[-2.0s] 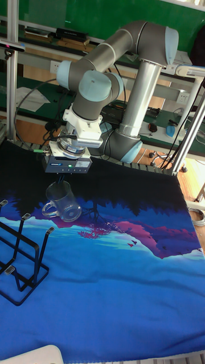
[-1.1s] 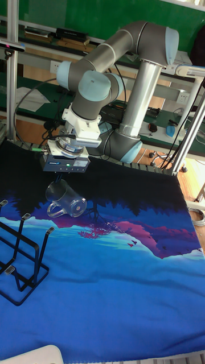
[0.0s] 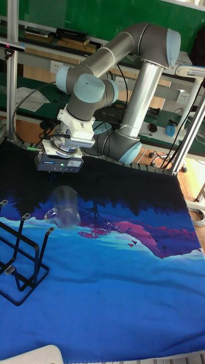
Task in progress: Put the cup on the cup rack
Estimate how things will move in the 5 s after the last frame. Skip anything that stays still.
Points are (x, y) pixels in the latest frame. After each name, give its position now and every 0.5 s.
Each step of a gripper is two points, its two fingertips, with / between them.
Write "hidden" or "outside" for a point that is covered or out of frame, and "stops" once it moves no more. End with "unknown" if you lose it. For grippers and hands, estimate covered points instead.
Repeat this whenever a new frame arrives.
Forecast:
clear glass mug: (65, 207) (73, 215) (78, 220) stops
robot gripper: (49, 182)/(52, 182) (52, 181)/(55, 182) (58, 184)/(61, 184) (67, 191)/(70, 191) (68, 197)/(72, 197) (69, 201)/(72, 201) (69, 200)/(72, 200) (71, 199)/(74, 199) (72, 197)/(75, 197) (73, 197)/(77, 197) (75, 198)/(78, 198)

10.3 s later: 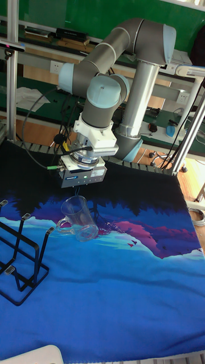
clear glass mug: (79, 219) (79, 219) (79, 219) (79, 219) (79, 219) (79, 219) (79, 219) (79, 218) (80, 218) (82, 215) (86, 210)

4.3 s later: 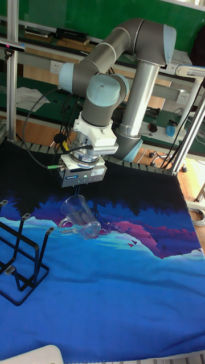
clear glass mug: (80, 217) (84, 212) (88, 207) (85, 205) (80, 203) (72, 202) (63, 201) stops
robot gripper: (75, 196)/(78, 195) (72, 195)/(76, 195) (70, 195)/(73, 194) (65, 195)/(69, 194) (61, 195)/(64, 194) (54, 195)/(57, 194) (47, 195)/(50, 194) (50, 183)/(53, 183) (63, 173)/(66, 173) (90, 174)/(93, 174) (108, 187)/(111, 186)

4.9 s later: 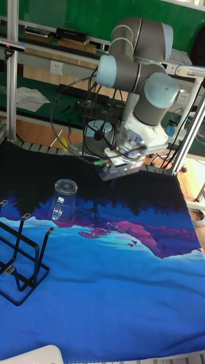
robot gripper: (110, 186)/(113, 185) (101, 191)/(104, 189) (93, 196)/(95, 194) (84, 198)/(87, 194) (76, 198)/(79, 191) (67, 199)/(72, 188) (62, 199)/(69, 187) (61, 199)/(69, 186) (60, 199)/(69, 186) (60, 199)/(70, 186) (61, 197)/(71, 184)

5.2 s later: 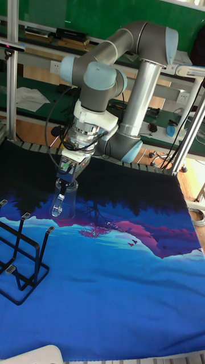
robot gripper: (61, 197)/(71, 184) (69, 192)/(84, 181) (74, 189)/(94, 178) (94, 188)/(119, 183) (106, 187)/(133, 186) (104, 185)/(132, 186) (102, 183)/(131, 185) (100, 182)/(130, 187) (97, 186)/(125, 195) (95, 188)/(123, 199) (95, 189)/(123, 199)

